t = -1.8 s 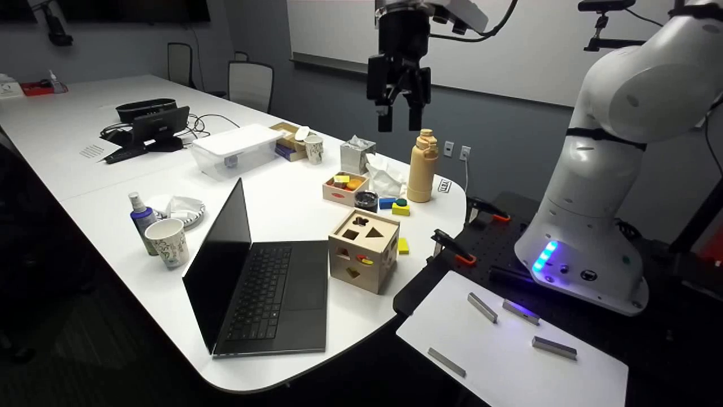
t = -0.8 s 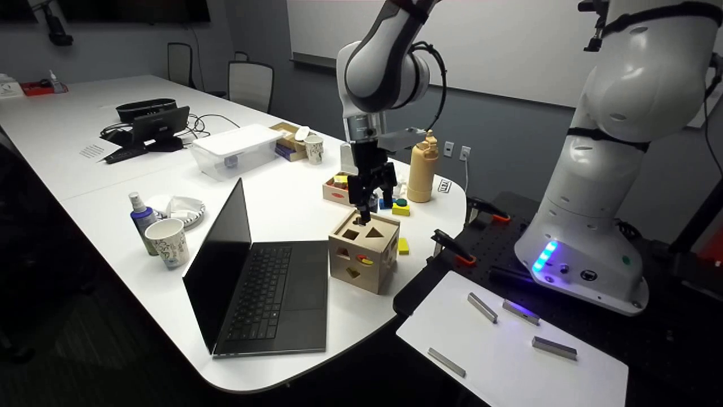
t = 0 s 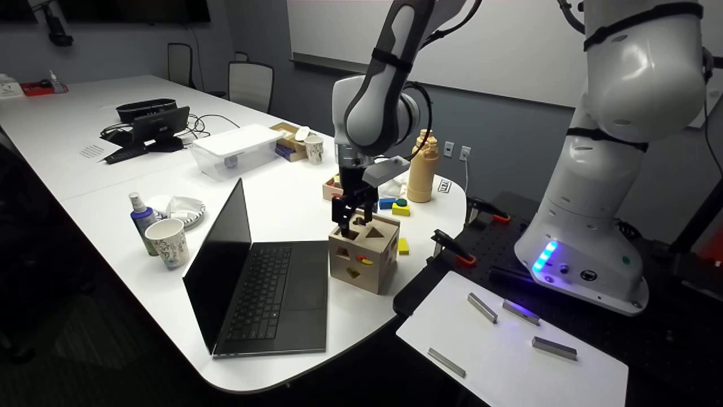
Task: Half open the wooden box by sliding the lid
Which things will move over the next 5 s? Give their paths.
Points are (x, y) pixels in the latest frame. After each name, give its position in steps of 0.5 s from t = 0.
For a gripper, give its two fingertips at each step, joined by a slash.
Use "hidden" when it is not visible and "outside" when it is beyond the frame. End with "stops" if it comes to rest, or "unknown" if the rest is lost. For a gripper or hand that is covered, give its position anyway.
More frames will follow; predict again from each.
wooden shape sorter box: (364, 252) (364, 252) (364, 252) (364, 252) (367, 255) (368, 256) (372, 256) (377, 256) stops
wooden lid with shape cutouts: (365, 231) (365, 231) (365, 231) (365, 231) (369, 235) (374, 237) (380, 237) (387, 237) (398, 238) stops
gripper: (367, 220)/(347, 234) (366, 218)/(346, 233) (367, 220)/(347, 237) (369, 221)/(348, 237) (377, 224)/(357, 243) (383, 224)/(365, 244) (388, 224)/(371, 245) (397, 224)/(381, 246) (409, 224)/(393, 246) (414, 222)/(399, 245) (420, 221)/(405, 244)

